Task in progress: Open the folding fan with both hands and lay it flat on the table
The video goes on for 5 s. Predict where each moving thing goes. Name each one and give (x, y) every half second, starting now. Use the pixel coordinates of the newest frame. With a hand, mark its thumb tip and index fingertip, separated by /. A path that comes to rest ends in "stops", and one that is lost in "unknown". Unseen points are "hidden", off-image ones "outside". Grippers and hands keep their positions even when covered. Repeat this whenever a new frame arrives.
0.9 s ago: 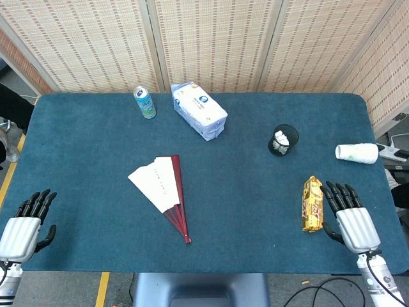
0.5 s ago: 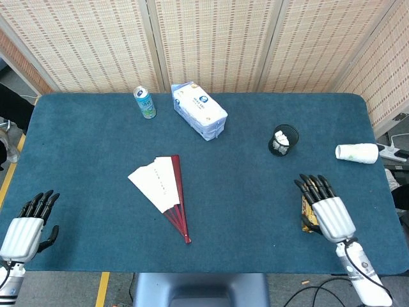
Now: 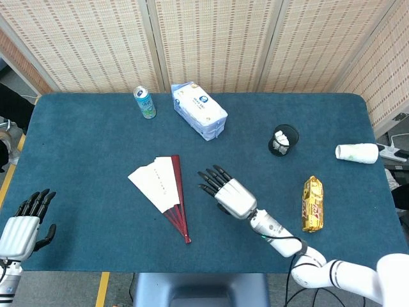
white folding fan with red ribs: (163, 190) (163, 190) (163, 190) (161, 190) (159, 185) (153, 184) (147, 193) (140, 198) (138, 199) (135, 198) (139, 187)
left robot hand: (54, 225)/(54, 193) (46, 223)/(46, 191) (40, 221)/(39, 188) (38, 220)/(36, 187) (40, 219)/(38, 187) (48, 219)/(49, 190) (81, 217)/(81, 185) (115, 214)/(114, 181) (126, 208)/(123, 184) (123, 204)/(123, 192) (105, 195)/(104, 185)
right robot hand: (218, 205)/(199, 185) (194, 205)/(180, 190) (178, 203)/(168, 191) (172, 202)/(161, 184) (168, 197)/(156, 175) (161, 192)/(153, 178) (153, 196)/(147, 182) (145, 198)/(141, 183) (144, 198)/(139, 183) (145, 198)/(140, 183) (161, 191)/(155, 179)

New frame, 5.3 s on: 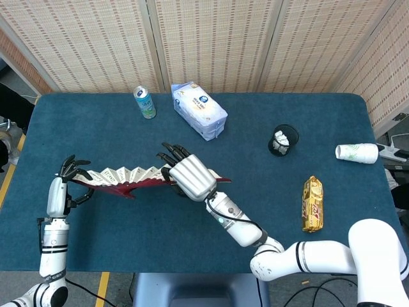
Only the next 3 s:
white folding fan with red ribs: (143, 179) (156, 172) (170, 180) (184, 190) (193, 195) stops
left robot hand: (93, 189)/(91, 178) (89, 186)/(88, 177) (97, 194)/(94, 175) (100, 208)/(100, 181) (95, 219)/(99, 191) (73, 224)/(72, 192) (47, 224)/(40, 190)
right robot hand: (173, 185)/(166, 176) (185, 189)/(177, 178) (196, 198)/(188, 188) (206, 208)/(195, 196) (219, 215)/(203, 199) (261, 219)/(249, 190) (310, 221)/(305, 178)

